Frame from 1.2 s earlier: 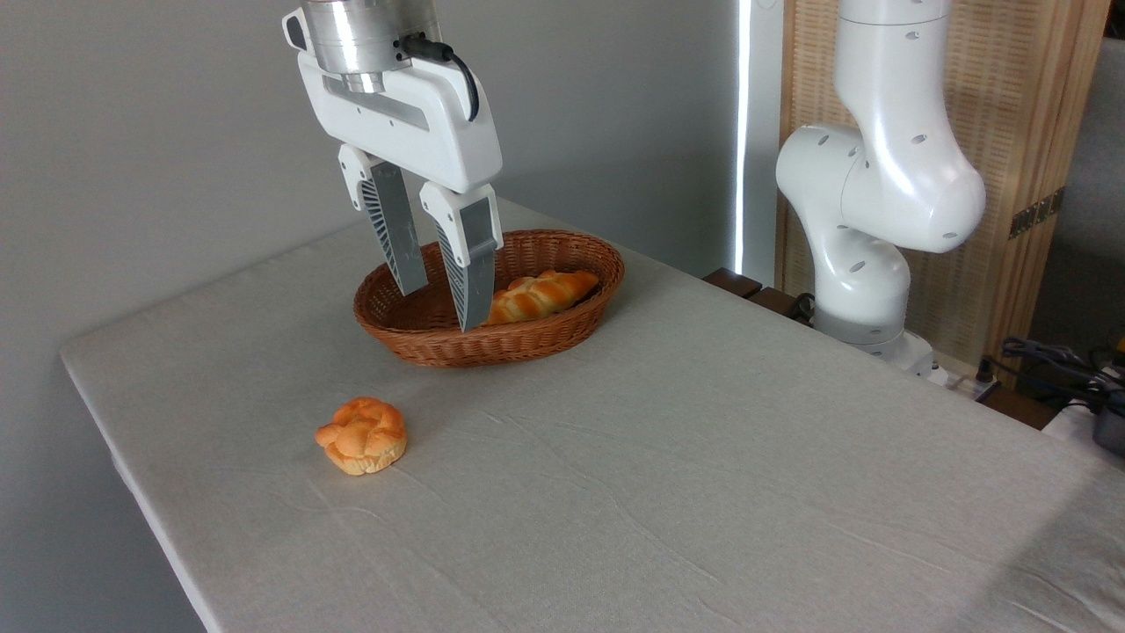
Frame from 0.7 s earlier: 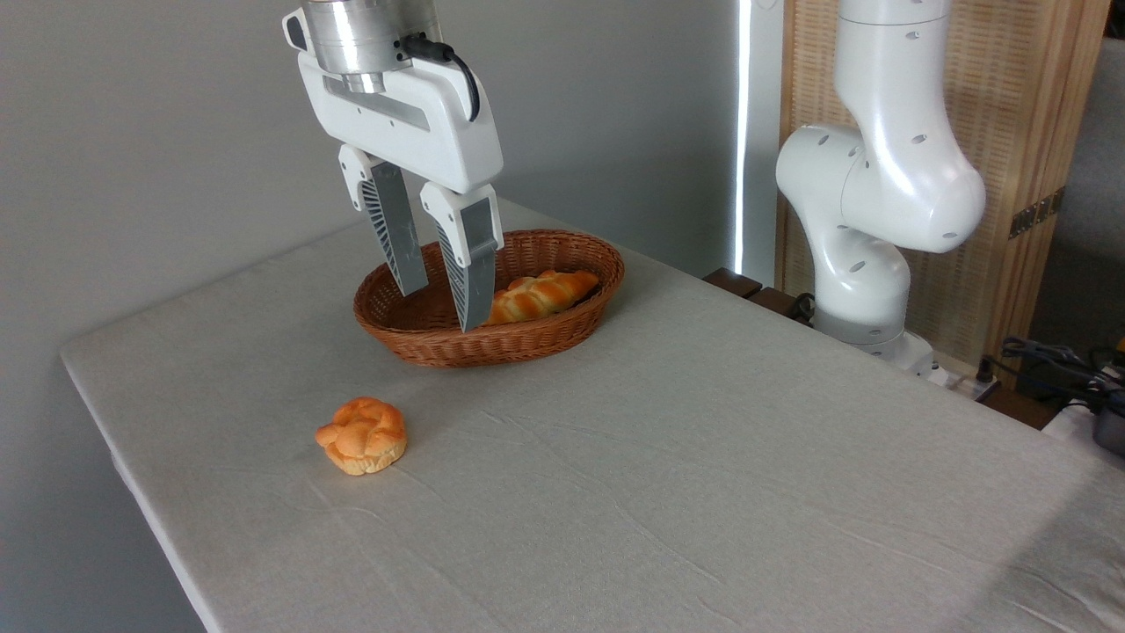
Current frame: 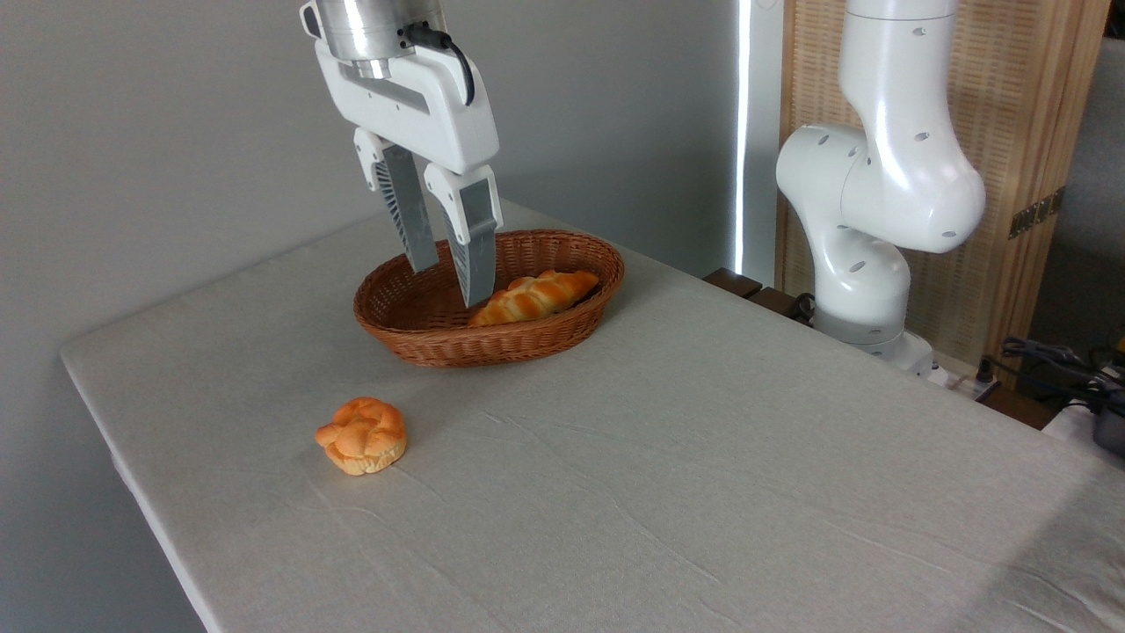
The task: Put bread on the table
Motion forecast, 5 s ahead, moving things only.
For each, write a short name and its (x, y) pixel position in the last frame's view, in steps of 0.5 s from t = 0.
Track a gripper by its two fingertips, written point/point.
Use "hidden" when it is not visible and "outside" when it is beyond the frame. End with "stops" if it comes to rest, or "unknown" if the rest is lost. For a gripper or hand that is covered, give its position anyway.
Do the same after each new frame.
long braided bread: (534, 301) (534, 301) (534, 301) (534, 301) (534, 302) (534, 302) (525, 299) (491, 280) (482, 289) (517, 421) (519, 464)
robot gripper: (425, 267)/(478, 302) (457, 275)/(505, 309) (489, 284)/(532, 315) (516, 291)/(555, 322) (519, 298)/(553, 322) (523, 305)/(547, 320) (518, 302)/(533, 312) (482, 274)/(493, 281) (472, 282)/(485, 289) (503, 412)/(520, 421) (498, 444)/(522, 462)

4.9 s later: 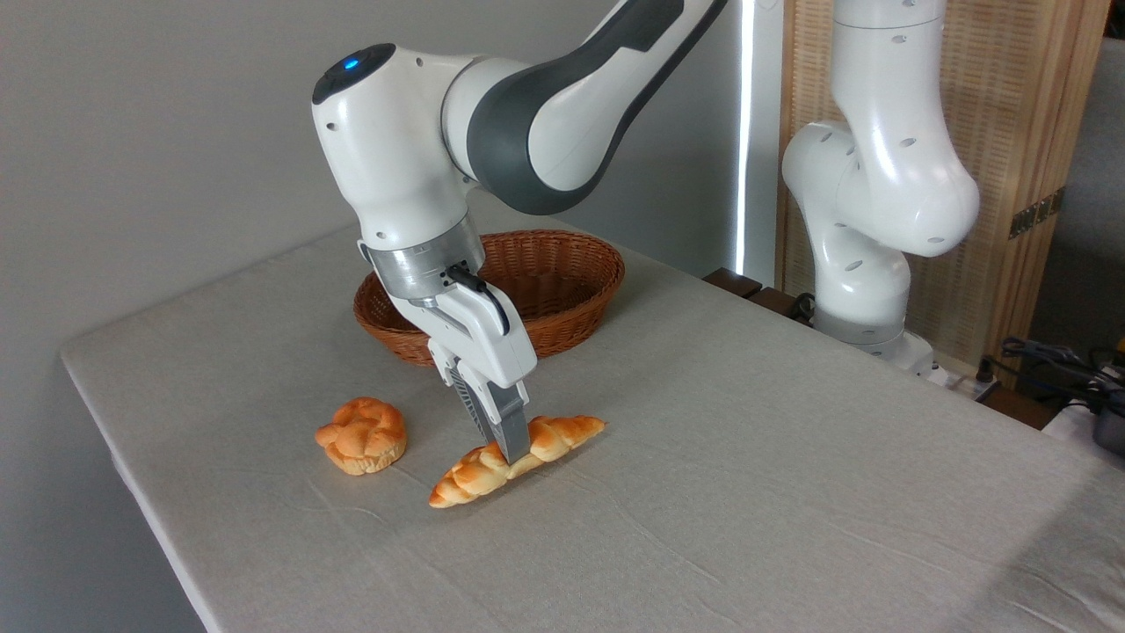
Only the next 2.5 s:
robot gripper: (503, 448)/(519, 459) (474, 417)/(523, 455) (430, 338)/(487, 374) (408, 275)/(467, 310) (411, 277)/(472, 314) (413, 280)/(476, 316)

